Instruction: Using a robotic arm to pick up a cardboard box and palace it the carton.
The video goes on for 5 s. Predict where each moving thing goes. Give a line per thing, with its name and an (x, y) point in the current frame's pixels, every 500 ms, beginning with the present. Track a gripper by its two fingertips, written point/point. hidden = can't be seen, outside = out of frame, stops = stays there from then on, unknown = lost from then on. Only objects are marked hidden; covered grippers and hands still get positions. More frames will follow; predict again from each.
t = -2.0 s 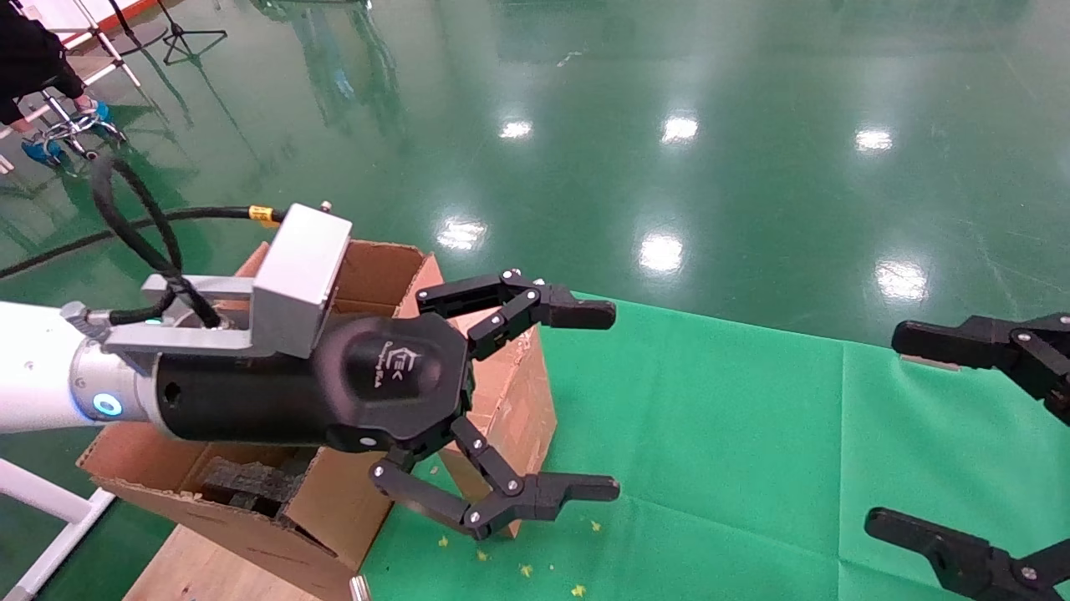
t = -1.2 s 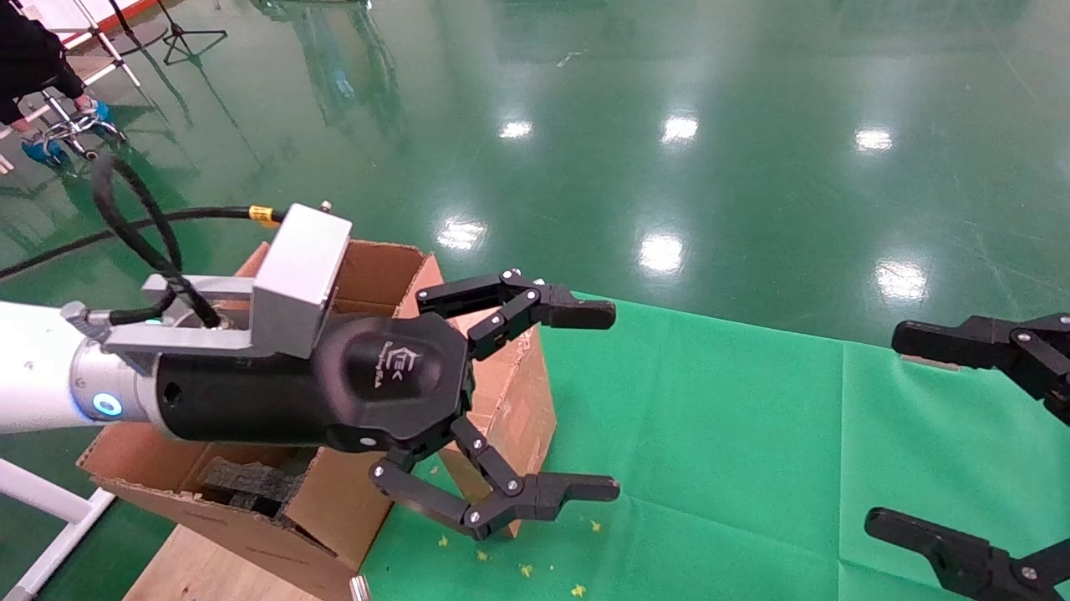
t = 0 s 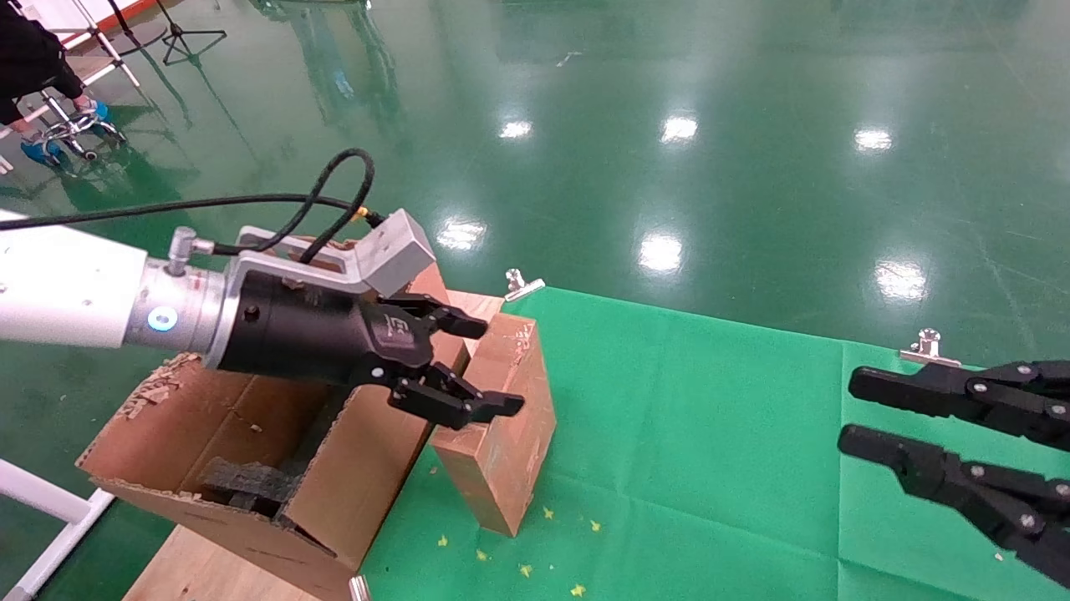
small taped cardboard box: (497, 424) (497, 424) (497, 424) (497, 424) (497, 424) (497, 424) (502, 430) (417, 379) (310, 315) (202, 250) (208, 314)
robot's left gripper: (521, 417)/(502, 345) (526, 390)/(490, 338) (536, 401)/(489, 360) (536, 430)/(487, 389) (536, 435)/(488, 395) (533, 430)/(496, 398) (528, 418)/(511, 404) (518, 271)/(511, 266) (330, 92)/(323, 90) (212, 220)/(206, 217) (204, 301)/(198, 299)

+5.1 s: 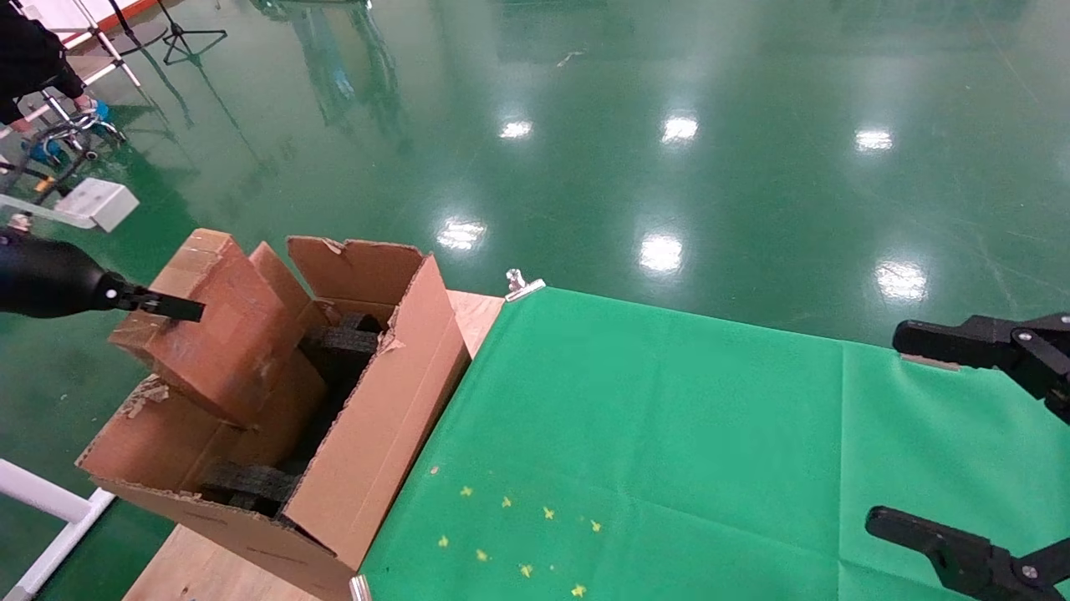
small taped cardboard box: (209, 327) (210, 347) (211, 367) (214, 376) (217, 386) (238, 397) (258, 406) (272, 411) (277, 414) (275, 413) (285, 420)
robot's left gripper: (207, 307)/(201, 304) (201, 313)/(194, 311) (201, 352)/(196, 349) (203, 382)/(199, 381) (203, 376)/(200, 374) (225, 391)/(221, 390) (255, 400)/(252, 398) (277, 411)/(274, 410) (284, 416)/(280, 414) (282, 411)/(270, 406) (288, 401)/(257, 388)

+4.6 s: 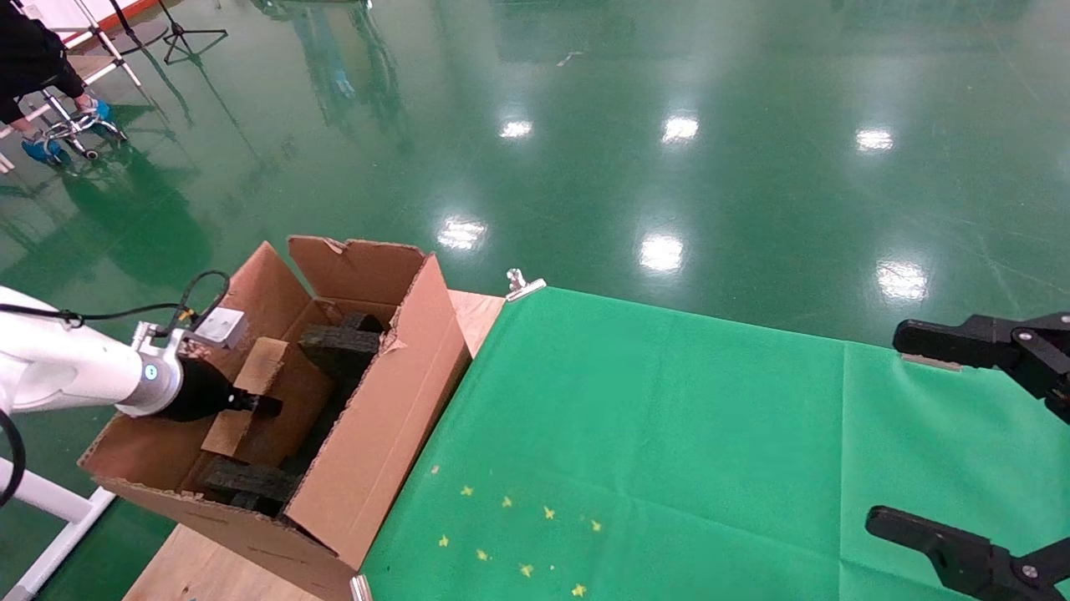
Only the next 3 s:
small taped cardboard box: (274, 412) (287, 421) (301, 430) stops
robot's left gripper: (282, 410)/(267, 404) (290, 396)/(255, 383) (307, 322)/(260, 316) (376, 213)/(344, 234) (403, 202)/(376, 221) (455, 224)/(428, 216) (513, 278)/(492, 233)

